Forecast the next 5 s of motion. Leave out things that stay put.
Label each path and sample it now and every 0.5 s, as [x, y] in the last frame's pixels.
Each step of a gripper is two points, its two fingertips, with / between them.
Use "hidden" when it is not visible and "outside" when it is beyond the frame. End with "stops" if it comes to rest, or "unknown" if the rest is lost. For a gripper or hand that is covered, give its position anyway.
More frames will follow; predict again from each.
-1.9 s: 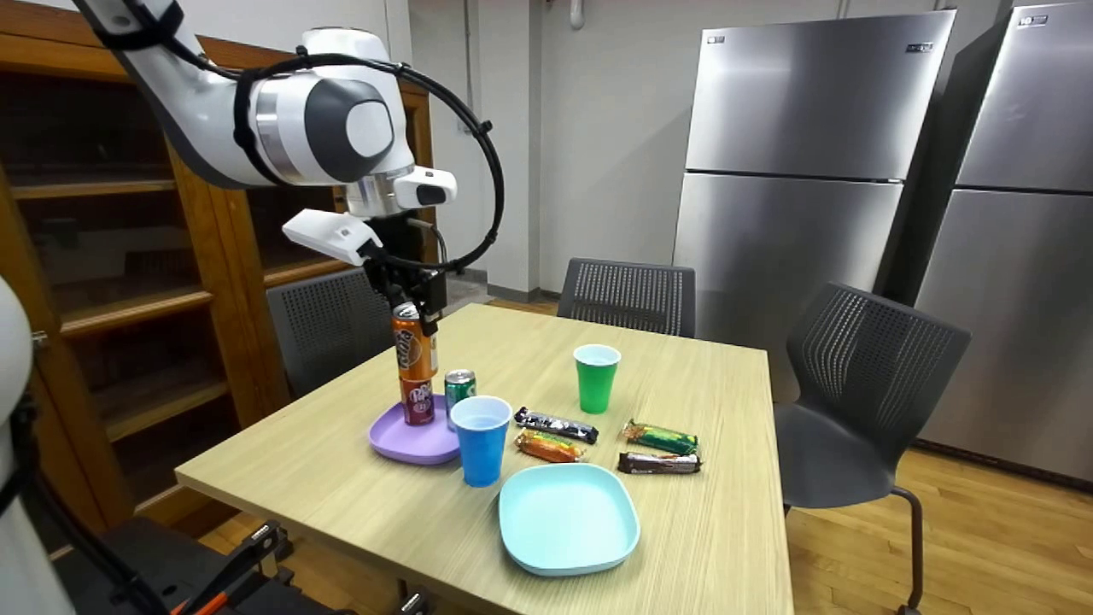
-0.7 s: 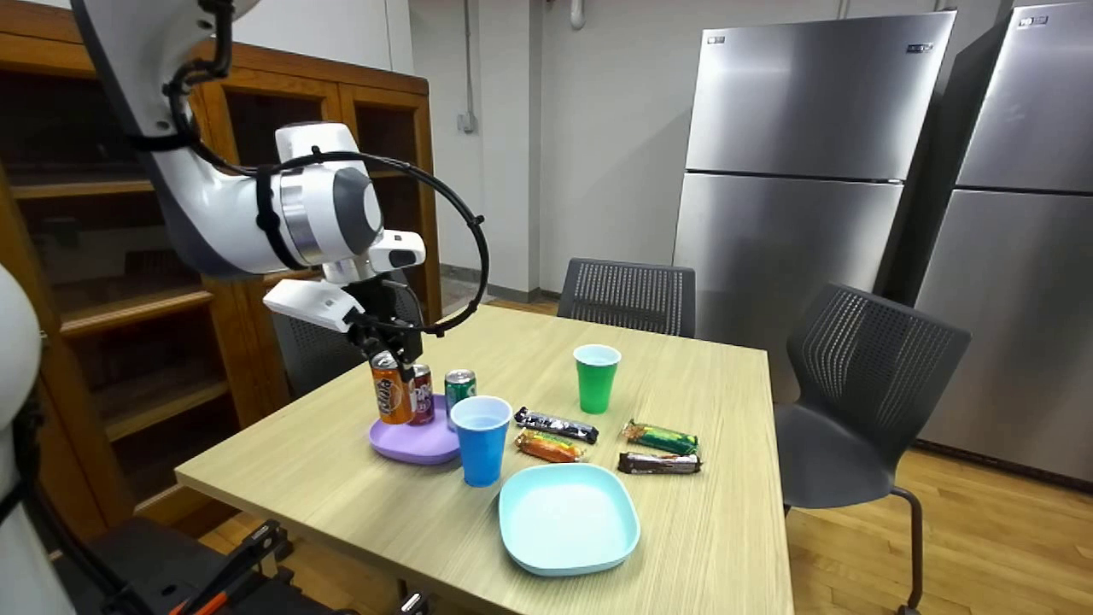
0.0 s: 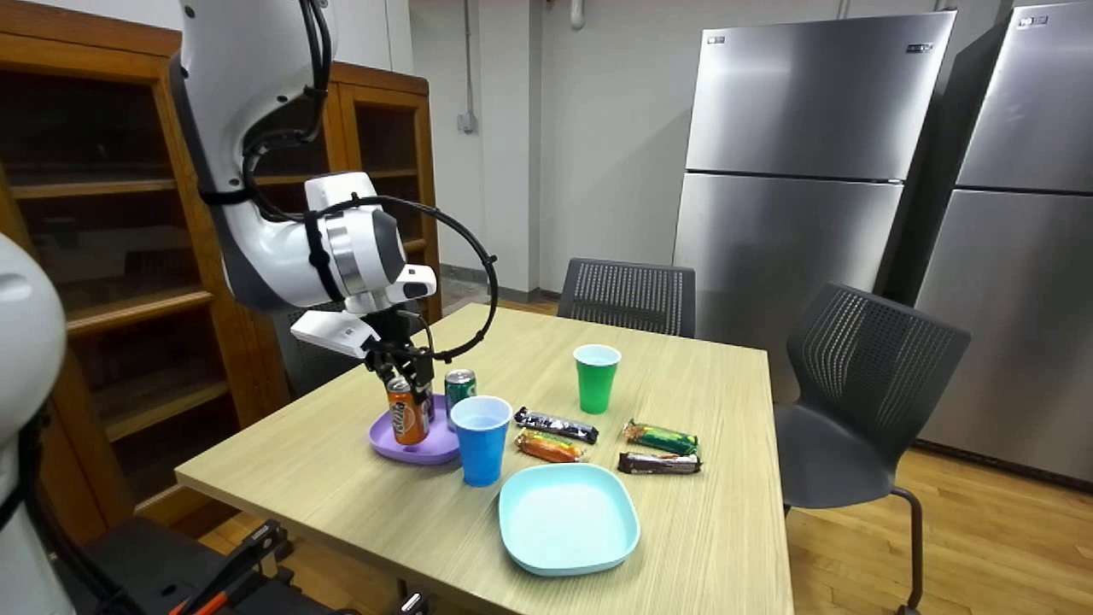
gripper: [420, 399]/[394, 392] [430, 409]/[404, 402] [438, 407]/[405, 398] [445, 382]/[408, 371] [466, 345]/[428, 332] [503, 322]/[465, 306] [561, 315]/[524, 295] [620, 336]/[584, 314] [620, 339]/[584, 318] [632, 352]/[596, 328] [654, 391]/[623, 364]

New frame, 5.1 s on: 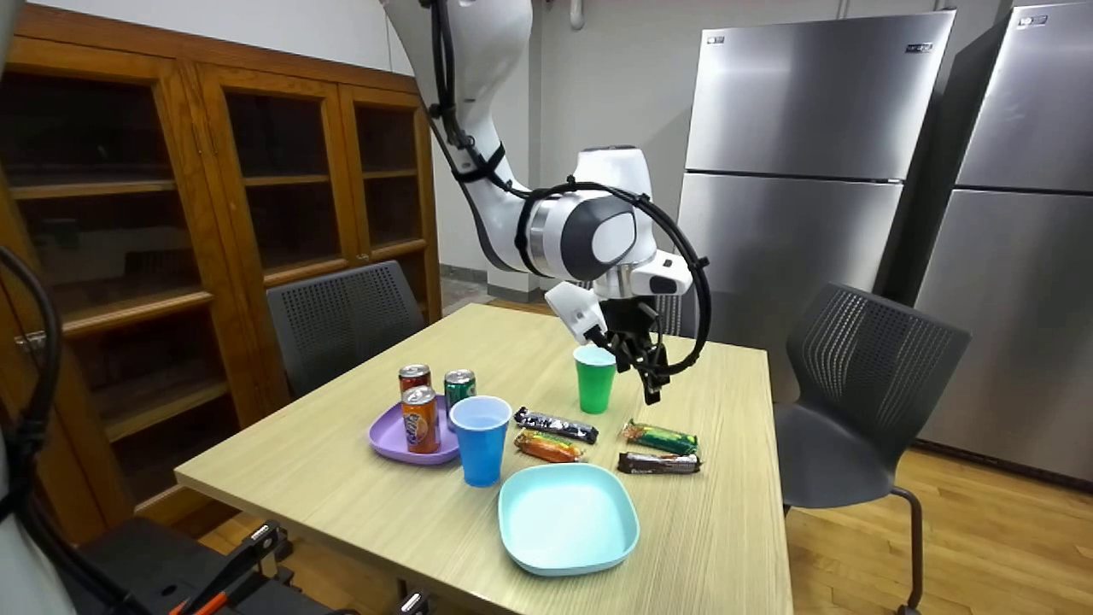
dark brown candy bar: [659, 463] [659, 463] [659, 463] [659, 463] [659, 463] [659, 463] [658, 461] [657, 445] [648, 431] [612, 439] [574, 459]
gripper: [654, 402]/[624, 374] [661, 430]/[634, 401] [663, 450]/[638, 422] [666, 463]/[642, 435] [670, 474]/[647, 447] [671, 477]/[649, 450] [667, 473]/[655, 459] [665, 455]/[660, 450] [657, 439]/[652, 434] [621, 446]/[615, 441] [580, 468]/[574, 463]

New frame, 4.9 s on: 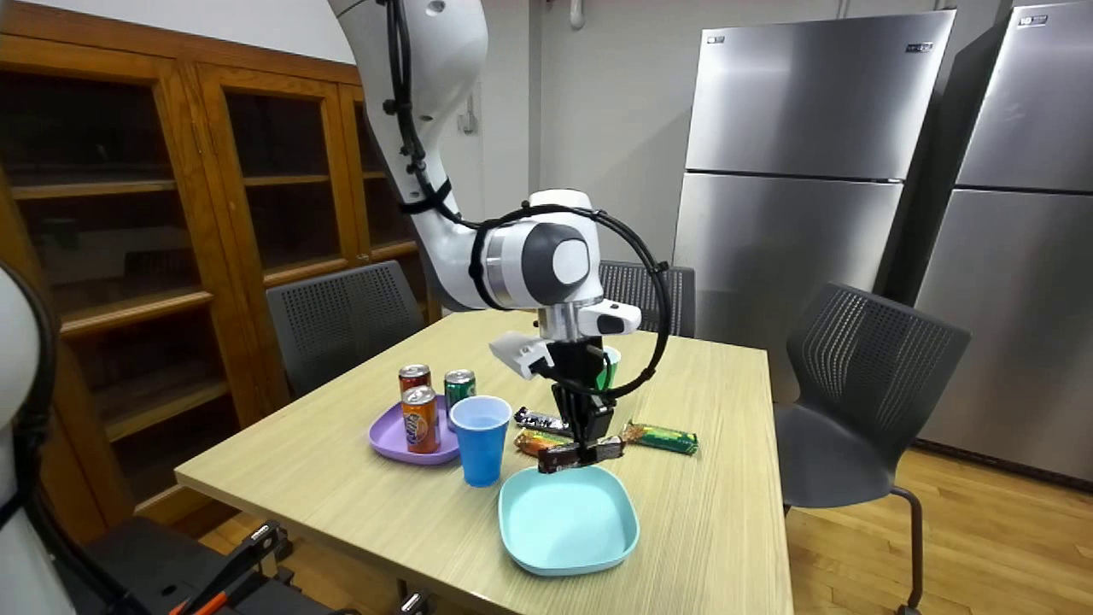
dark brown candy bar: [581, 454] [557, 471] [555, 492] [558, 502] stops
gripper: [590, 462]/[584, 457] [564, 478]/[559, 473] [562, 499]/[559, 493] [578, 488]/[568, 472] [616, 448]/[599, 420] [655, 427]/[639, 397] [671, 435]/[658, 404] [672, 445]/[659, 417] [671, 448]/[657, 421] stops

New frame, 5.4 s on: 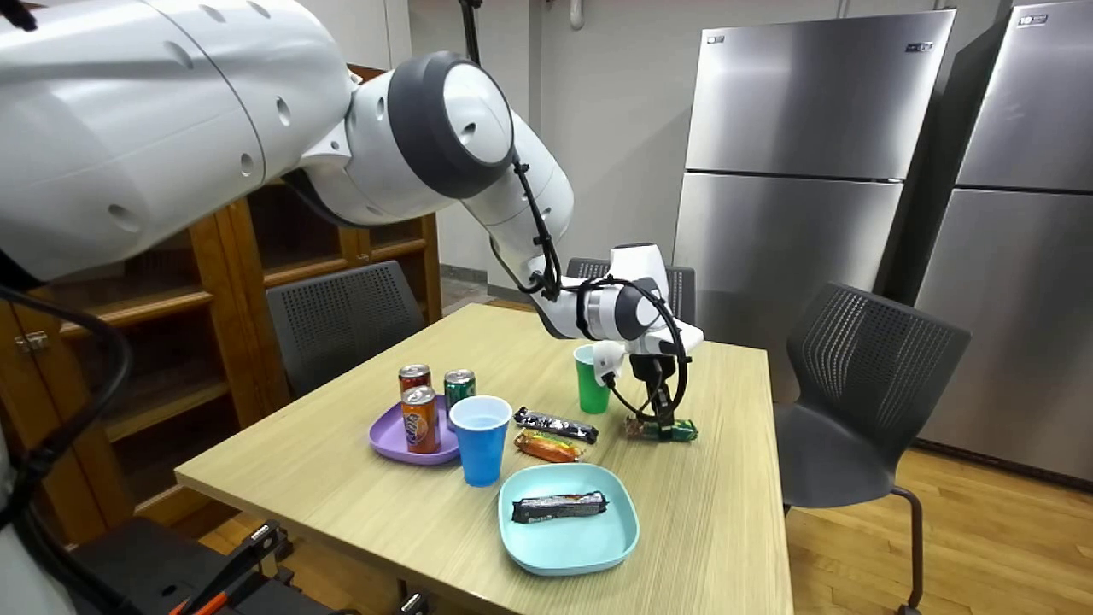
green granola bar: [659, 429] [664, 421] [648, 430] [615, 450] [582, 470] [570, 473] [570, 470] [569, 466] [569, 474] [565, 490] [565, 490]
gripper: [668, 440]/[663, 429] [672, 433]/[667, 422] [655, 441]/[650, 428] [620, 466]/[616, 452] [590, 487]/[586, 472] [578, 488]/[574, 473] [578, 486]/[574, 471] [579, 479]/[574, 466] [580, 483]/[575, 469] [584, 473]/[572, 444] [585, 434]/[569, 406]

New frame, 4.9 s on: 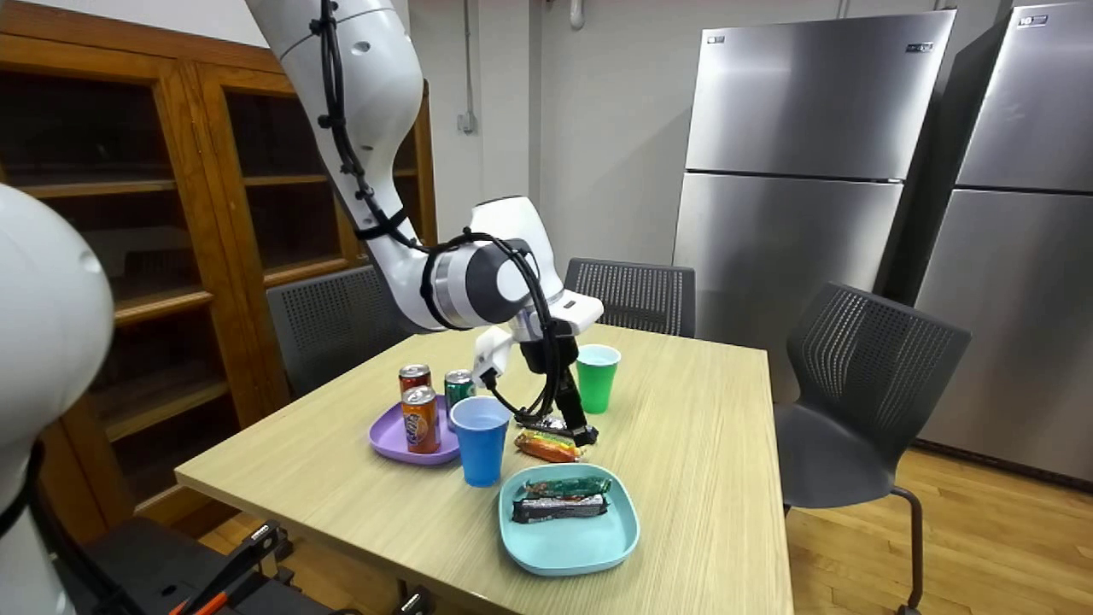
gripper: [585, 443]/[571, 414] [587, 427]/[570, 399] [570, 441]/[554, 412] [565, 448]/[553, 417] [558, 448]/[553, 416] [556, 451]/[555, 419] [551, 457]/[550, 426] [549, 459]/[548, 428] [549, 463]/[549, 433] [550, 461]/[550, 441] [551, 450]/[551, 436]

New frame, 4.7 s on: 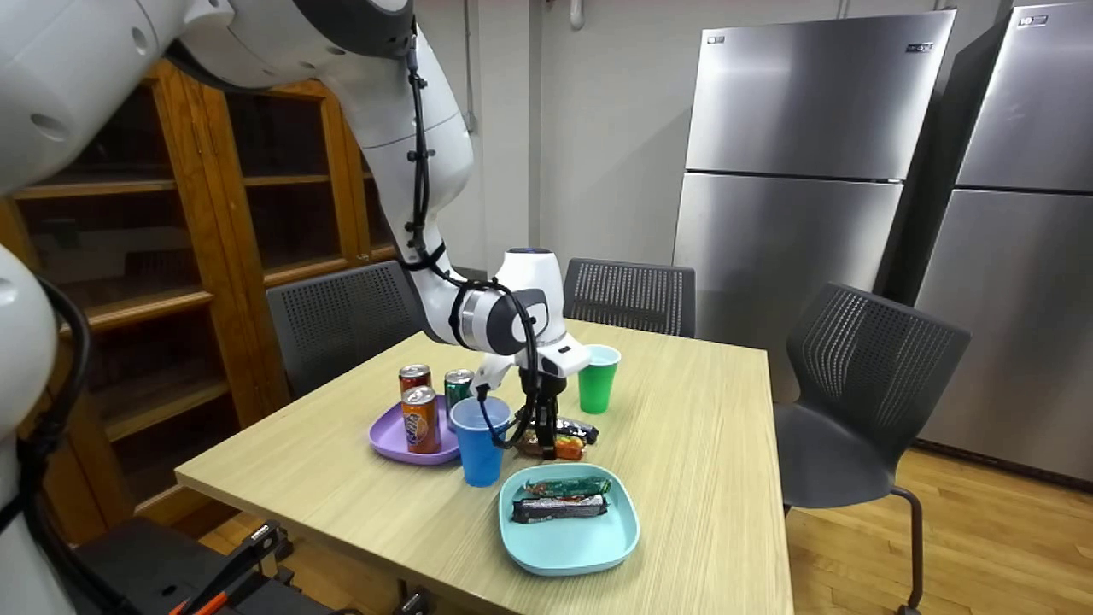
orange granola bar: [548, 446] [550, 443] [551, 441] [556, 451] [565, 480] [566, 501] [565, 518] [572, 529] stops
gripper: [552, 458]/[551, 443] [551, 441]/[551, 427] [553, 436]/[552, 421] [558, 465]/[556, 447] [571, 499]/[567, 478] [571, 518]/[565, 497] [569, 530]/[564, 510] [578, 531]/[567, 494] [582, 504]/[568, 464] [574, 465]/[559, 429] [567, 439]/[555, 405]

